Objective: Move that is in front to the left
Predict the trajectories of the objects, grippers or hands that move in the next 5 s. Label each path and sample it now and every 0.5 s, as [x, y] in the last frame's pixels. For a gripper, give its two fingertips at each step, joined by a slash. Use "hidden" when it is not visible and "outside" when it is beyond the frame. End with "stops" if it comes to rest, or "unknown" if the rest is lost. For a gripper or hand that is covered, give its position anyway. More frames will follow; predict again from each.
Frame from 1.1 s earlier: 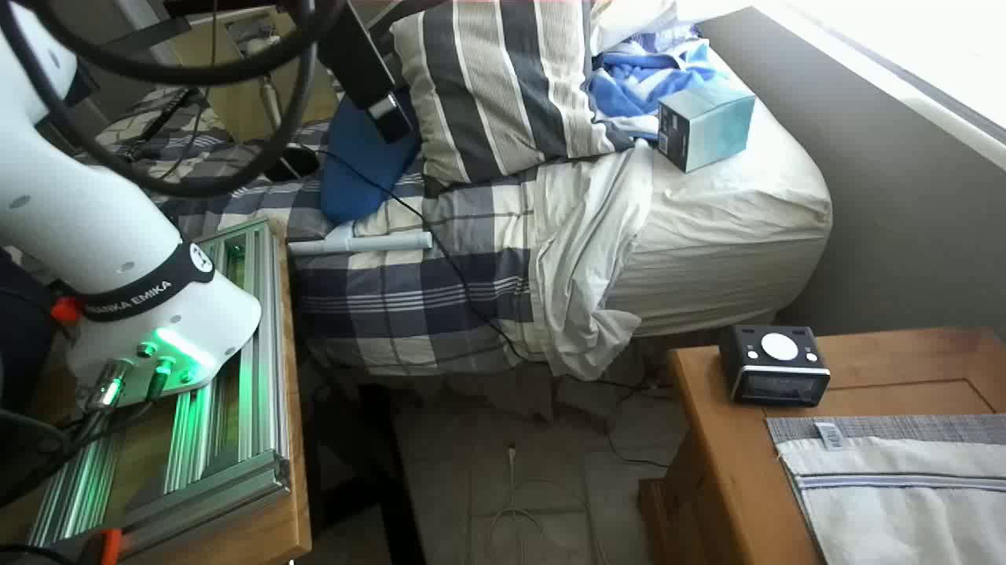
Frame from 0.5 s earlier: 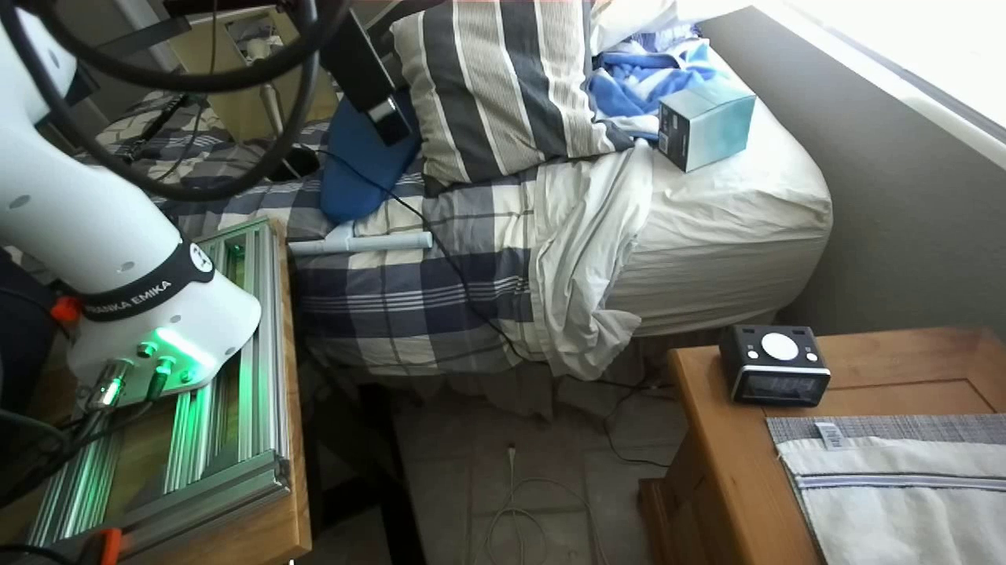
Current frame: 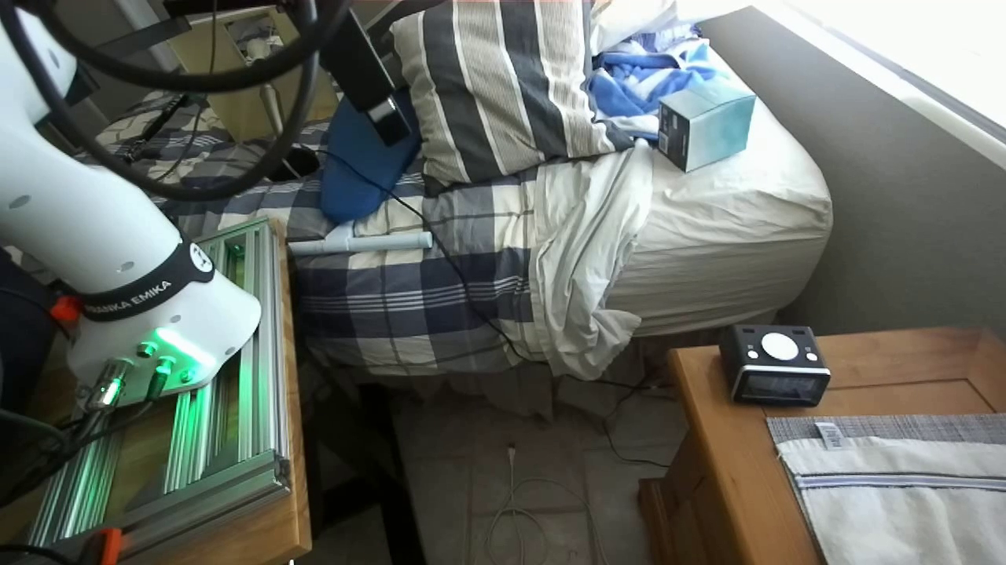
black robot gripper: [398, 141]/[387, 129] [402, 101]/[390, 89] [393, 46]/[374, 55] [382, 45]/[369, 46] [390, 31]/[382, 25] [390, 31]/[382, 25] outside outside outside outside [481, 15]/[472, 5]

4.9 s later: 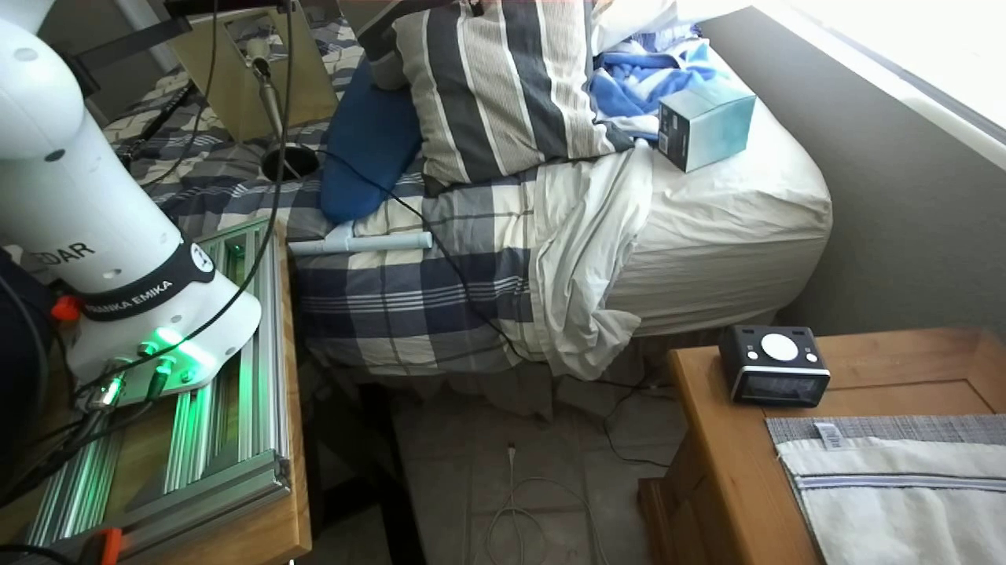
grey and white striped pillow: [505, 82] [508, 80] [511, 74] [541, 52] [570, 20] [568, 12] [577, 20] [605, 20] [628, 18] [651, 16] [674, 39]

